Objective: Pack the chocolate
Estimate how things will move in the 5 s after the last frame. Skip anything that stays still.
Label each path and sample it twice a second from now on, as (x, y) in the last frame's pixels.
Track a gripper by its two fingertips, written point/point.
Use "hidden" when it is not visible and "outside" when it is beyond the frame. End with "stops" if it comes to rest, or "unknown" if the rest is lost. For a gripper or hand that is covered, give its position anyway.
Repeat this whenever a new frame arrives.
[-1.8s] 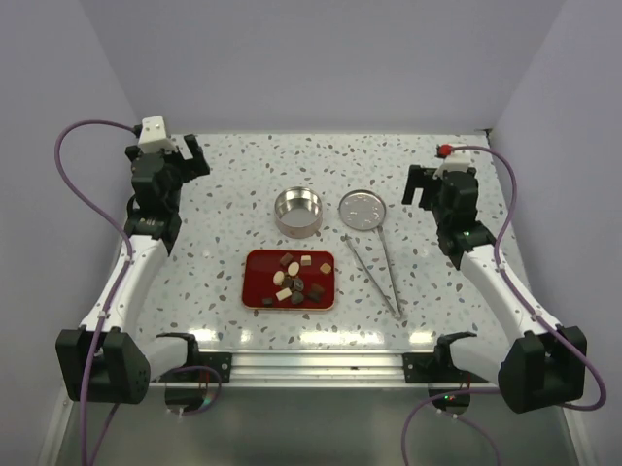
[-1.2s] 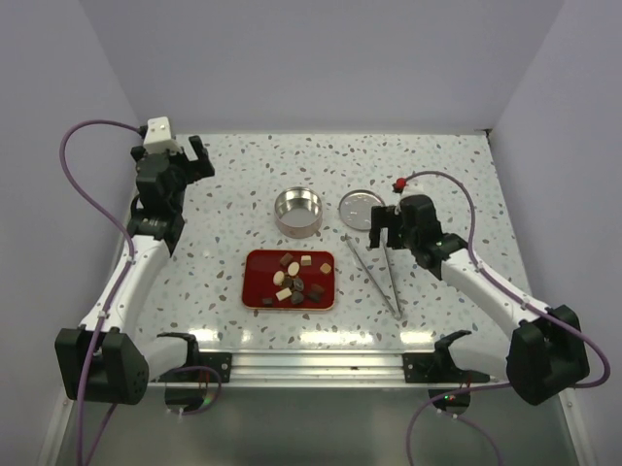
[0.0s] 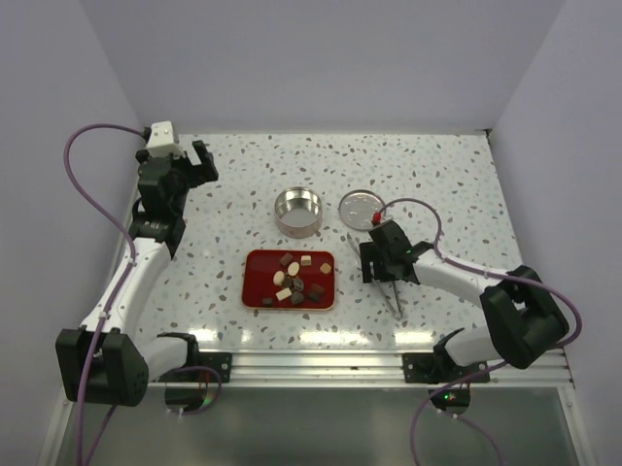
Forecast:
metal tongs: (381, 271) (378, 262) (371, 256) (355, 262) (342, 273) (339, 273) (336, 272) (336, 253) (327, 235) (322, 227) (320, 248)
white square chocolate: (306, 260) (306, 260) (306, 260) (306, 260) (306, 260) (307, 257) (308, 254) (309, 226) hidden hidden hidden
robot's right gripper: (366, 277)/(391, 274) (368, 268)/(387, 265) (364, 257)/(384, 253) (343, 268)/(360, 261) (331, 280)/(348, 273) (327, 280)/(342, 274) (328, 275)/(338, 271) (328, 254)/(337, 250) (319, 227)/(329, 222) (313, 227)/(327, 220) (311, 243)/(323, 236)

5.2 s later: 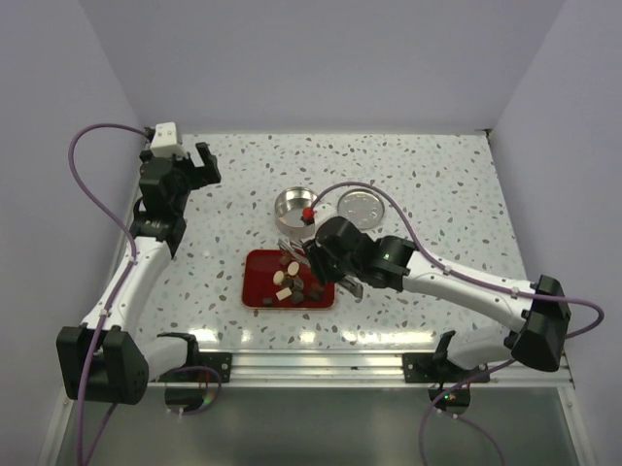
metal tongs: (320, 268) (325, 285) (322, 286) (319, 287) (322, 275) (325, 263) (333, 230) (325, 223) (318, 241) (315, 270) (316, 277)
white oval chocolate: (294, 269) (293, 269) (292, 268) (291, 267) hidden hidden hidden hidden (304, 201) stops
robot's right gripper: (313, 270)/(324, 262) (316, 291)/(327, 283) (316, 292)/(328, 285) (310, 291)/(322, 283) (315, 285)/(322, 281) (319, 269)/(326, 264) (327, 227)/(335, 223) (317, 221)/(329, 215) (305, 244)/(315, 238) (307, 274)/(319, 267) (307, 283)/(320, 275)

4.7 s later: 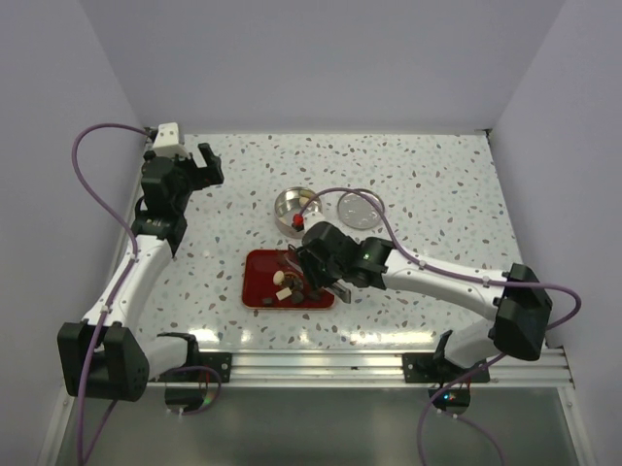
metal tongs: (317, 275) (316, 279) (314, 282) (307, 271) (323, 236) (324, 231) (317, 237) (307, 259) (312, 278) (313, 290) (307, 289)
brown rectangular chocolate: (284, 258) (284, 258) (283, 258) (276, 248) (297, 210) (297, 204) (288, 209) (284, 213) stops
robot's right gripper: (306, 279)/(318, 271) (305, 285)/(319, 276) (304, 286)/(318, 277) (301, 279)/(312, 272) (312, 237)/(323, 231) (316, 222)/(329, 215) (314, 225)/(326, 218) (301, 272)/(313, 263) (306, 297)/(317, 288) (305, 297)/(317, 287) (299, 294)/(310, 283)

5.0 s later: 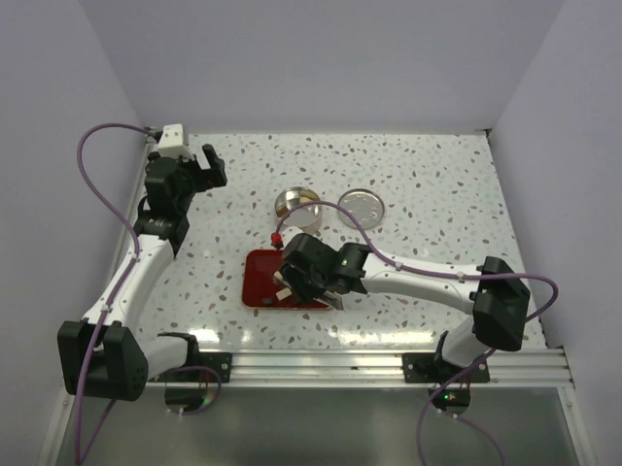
metal tongs: (307, 289) (306, 288) (304, 287) (303, 286) (302, 289) (302, 290) (299, 289) (295, 289) (292, 288) (290, 278) (305, 242)
white oval chocolate: (278, 278) (277, 278) (276, 278) (275, 278) (273, 278) (271, 279) (270, 279) (269, 280) hidden hidden (294, 197)
robot's right gripper: (299, 294)/(310, 283) (298, 293)/(309, 282) (297, 295)/(308, 283) (295, 293)/(305, 281) (295, 295)/(306, 284) (294, 297)/(304, 286) (291, 293)/(301, 282) (289, 296)/(299, 285) (289, 294)/(296, 285) (284, 280)/(291, 272) (300, 249)/(307, 243)

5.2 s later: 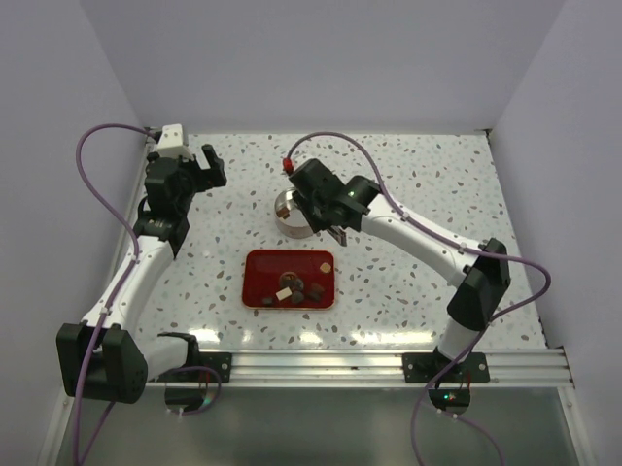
metal tongs: (319, 217) (316, 212) (324, 227) (326, 280) (325, 291) (325, 296) (325, 296) (324, 299) (322, 300) (322, 301) (317, 292)
white oval chocolate: (294, 197) (294, 212) hidden hidden hidden hidden hidden hidden hidden hidden hidden
robot's right gripper: (314, 221)/(323, 216) (311, 214)/(323, 206) (318, 239)/(329, 231) (316, 286)/(326, 278) (317, 298)/(328, 289) (318, 301)/(329, 292) (320, 300)/(332, 290) (318, 303)/(329, 293) (314, 303)/(325, 294) (315, 306)/(323, 300) (307, 287)/(314, 280)

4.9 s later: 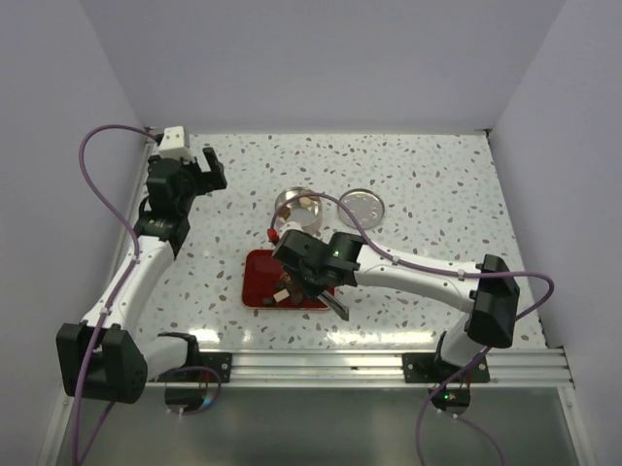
metal tongs: (317, 291) (316, 295) (314, 297) (315, 298) (315, 283) (320, 237) (319, 216) (320, 218) (308, 265) (306, 283) (306, 289)
robot's right gripper: (307, 289)/(315, 283) (311, 297)/(323, 287) (309, 303)/(321, 293) (312, 306)/(320, 298) (311, 290)/(320, 282) (321, 239)/(331, 232) (314, 215)/(327, 206) (316, 225)/(328, 217) (302, 271)/(313, 260) (298, 288)/(309, 277) (297, 295)/(309, 282)

